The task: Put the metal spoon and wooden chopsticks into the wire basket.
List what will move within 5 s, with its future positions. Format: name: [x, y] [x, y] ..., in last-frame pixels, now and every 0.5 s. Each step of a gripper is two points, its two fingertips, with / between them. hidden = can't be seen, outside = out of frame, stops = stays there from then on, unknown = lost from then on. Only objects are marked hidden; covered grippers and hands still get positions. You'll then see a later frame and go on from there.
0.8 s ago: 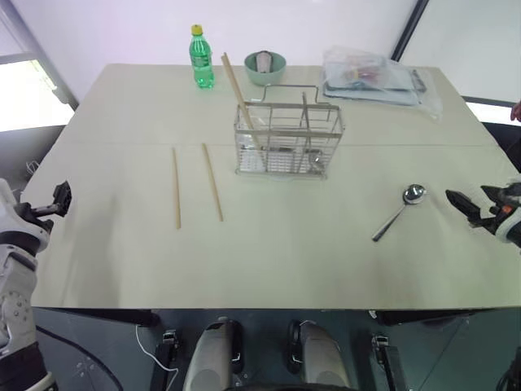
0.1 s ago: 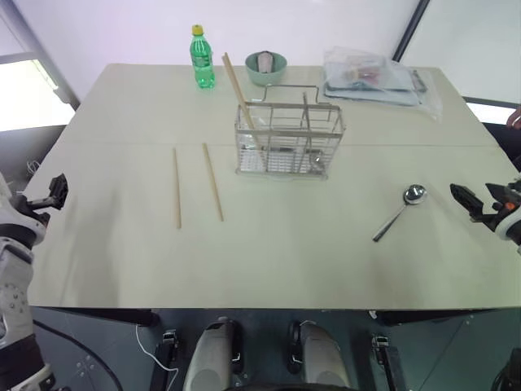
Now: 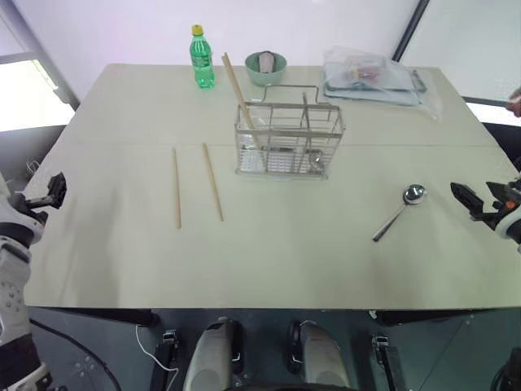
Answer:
metal spoon: [402, 210] [402, 210] [399, 210] [395, 209] [375, 201] [343, 179] [315, 75] [309, 108] [304, 135] stops
left gripper: [61, 173]/[7, 186] [195, 164]/[164, 143] [236, 178]/[209, 151] [278, 192]/[255, 159] [279, 176]/[254, 145] [269, 150]/[242, 122] [264, 124]/[235, 100] [259, 119]/[228, 95] [227, 96]/[192, 81] [175, 114]/[136, 116] [181, 159]/[150, 160]
right gripper: [450, 182]/[486, 182] [413, 164]/[436, 134] [411, 187]/[413, 161] [409, 210]/[390, 187] [380, 203]/[371, 192] [338, 181]/[339, 176] [309, 81]/[314, 76] [311, 89]/[323, 78] [330, 77]/[346, 64] [352, 109]/[359, 93] [348, 155]/[352, 135]

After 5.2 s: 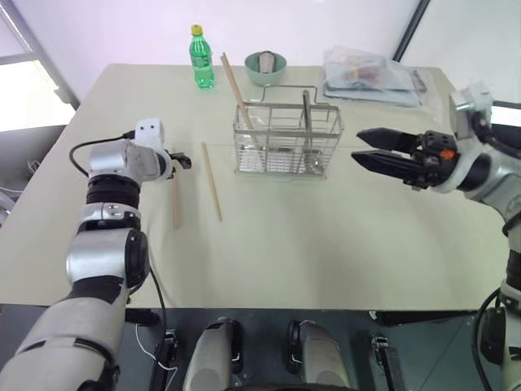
wooden chopstick: [176, 188] [170, 187] [147, 29] [242, 69] [253, 108] [253, 104] [255, 105] stops
wooden chopstick: [212, 182] [212, 182] [215, 181] [215, 181] [215, 181] [215, 181] [217, 181] [206, 168] [205, 105] [241, 52] [253, 69]
left gripper: [184, 164]/[156, 165] [173, 170]/[166, 170] outside [235, 2]/[228, 1] [262, 19]/[218, 26] [205, 61]/[166, 63] [221, 158]/[202, 160] [204, 148]/[197, 149] [198, 74]/[191, 75] [235, 6]/[228, 7] [252, 15]/[246, 16]
right gripper: [351, 155]/[356, 134] [353, 156]/[357, 136] [355, 147]/[361, 128] [361, 147]/[370, 130] [364, 143]/[373, 128] [353, 142]/[362, 127] [349, 143]/[358, 128] [351, 144]/[360, 130] [351, 144]/[361, 130] [356, 144]/[366, 131] [359, 146]/[370, 133]

